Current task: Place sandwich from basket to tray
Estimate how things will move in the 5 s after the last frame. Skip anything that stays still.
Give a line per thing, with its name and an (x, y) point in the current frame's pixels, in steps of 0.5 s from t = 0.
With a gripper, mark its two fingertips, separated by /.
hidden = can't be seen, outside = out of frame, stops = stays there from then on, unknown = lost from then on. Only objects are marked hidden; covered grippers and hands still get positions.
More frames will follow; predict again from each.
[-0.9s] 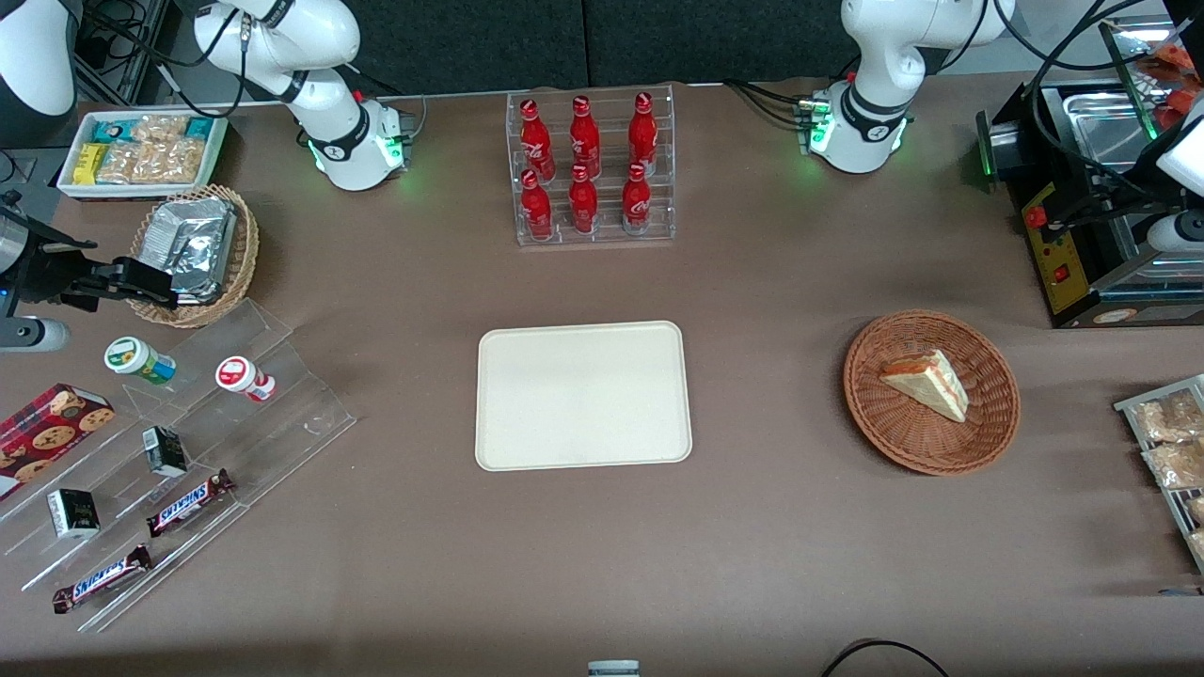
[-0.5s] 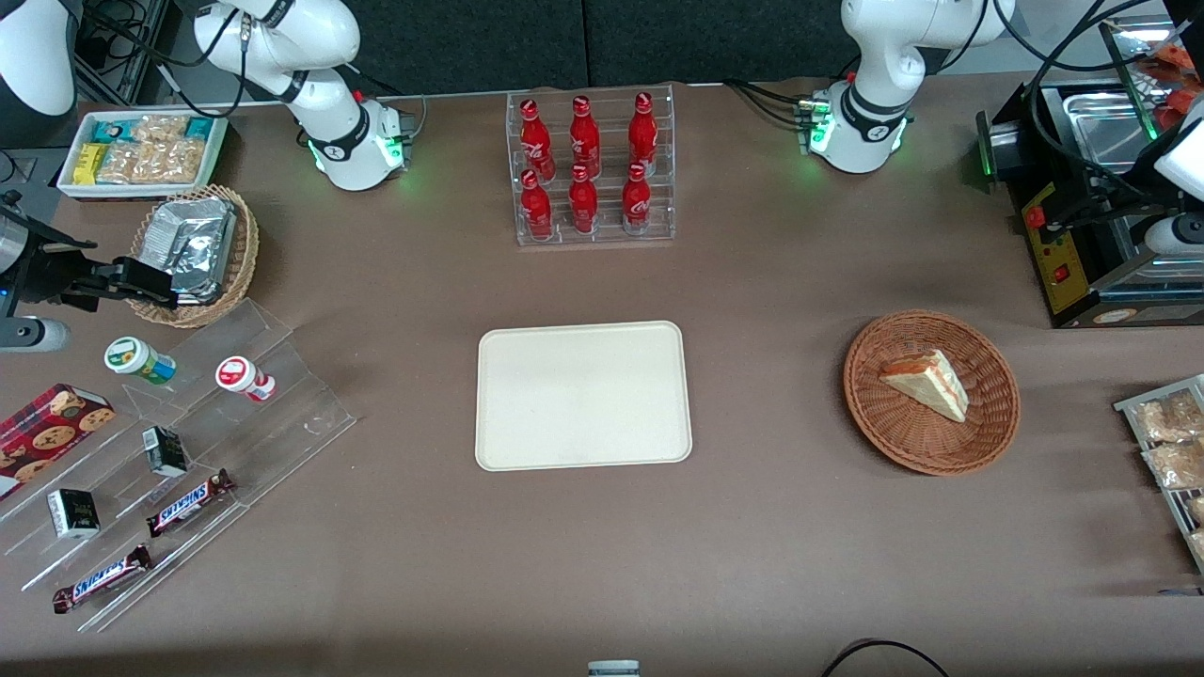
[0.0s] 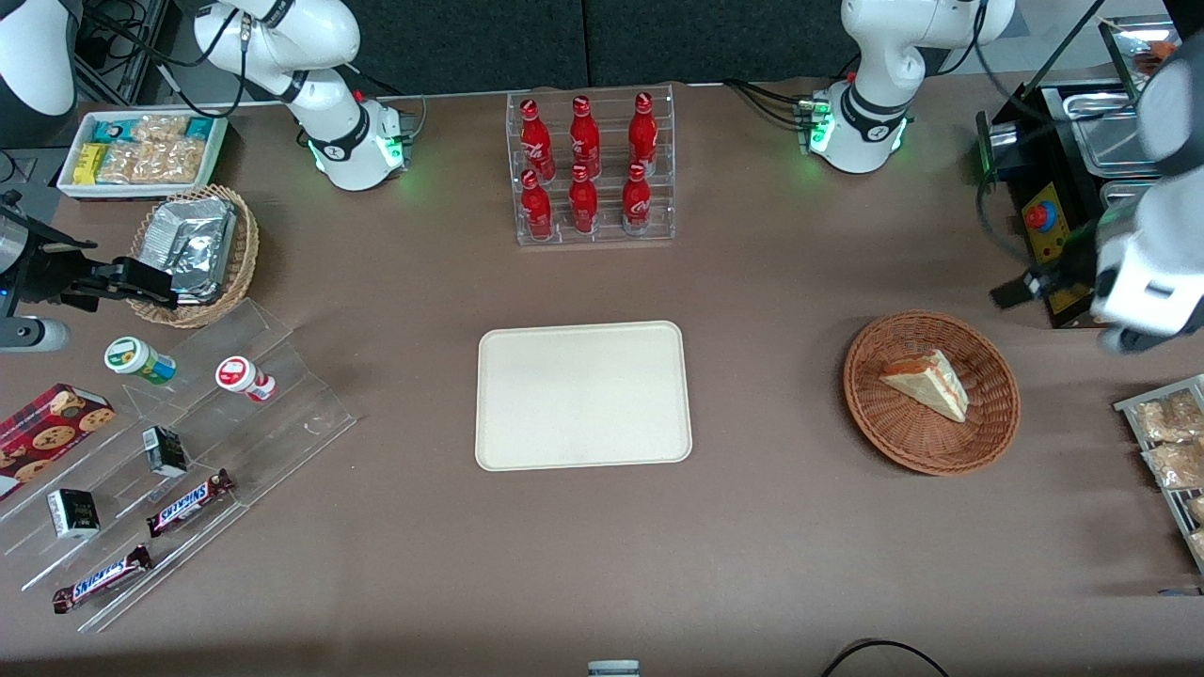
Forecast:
triangular sandwich: (929, 384) (929, 384) (929, 384) (929, 384) (929, 384) (943, 390) (867, 390) (769, 388) (693, 383) (621, 378) (597, 392)
gripper: (996, 299)/(1059, 269) (948, 366)/(989, 328) (924, 377)/(957, 338) (917, 397)/(945, 358) (916, 393)/(935, 365) (936, 387)/(942, 378) (888, 383)/(896, 375) (748, 362)/(756, 356) (649, 364)/(658, 360) (613, 360)/(622, 359) (593, 378)/(602, 379)

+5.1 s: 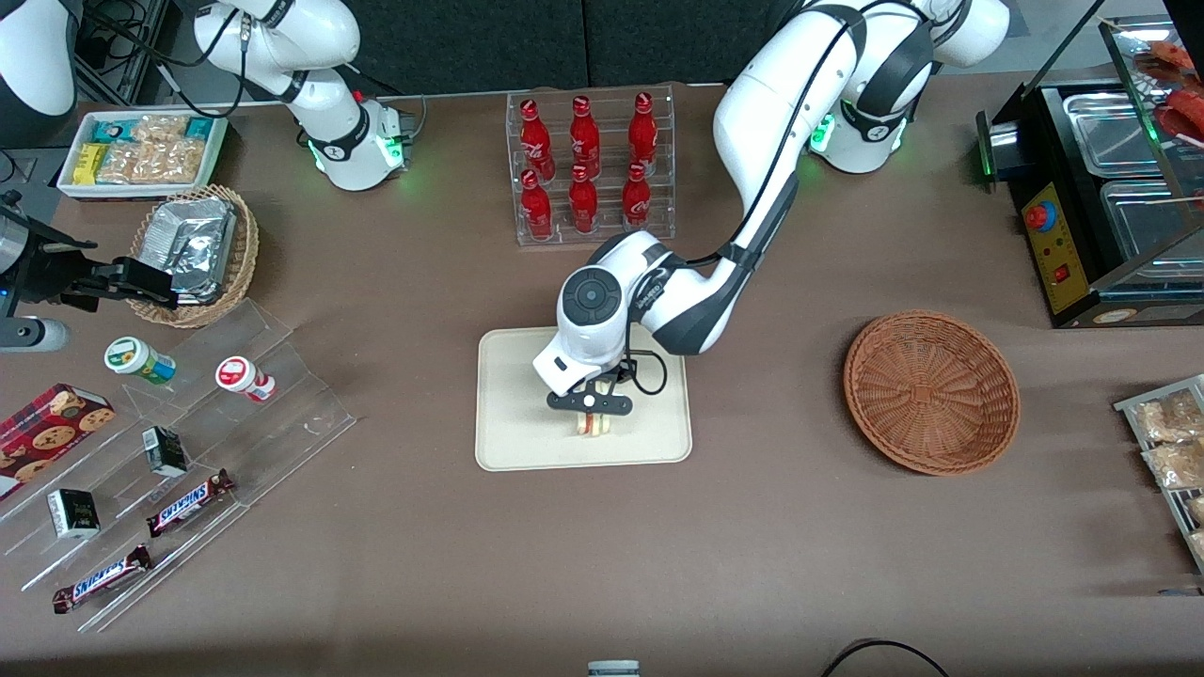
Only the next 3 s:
gripper: (592, 381)/(601, 382) (589, 390)/(599, 390) (574, 388)/(615, 388) (624, 380)/(681, 373) (744, 373)/(805, 370) (879, 347)/(942, 347) (956, 295)/(1025, 292)

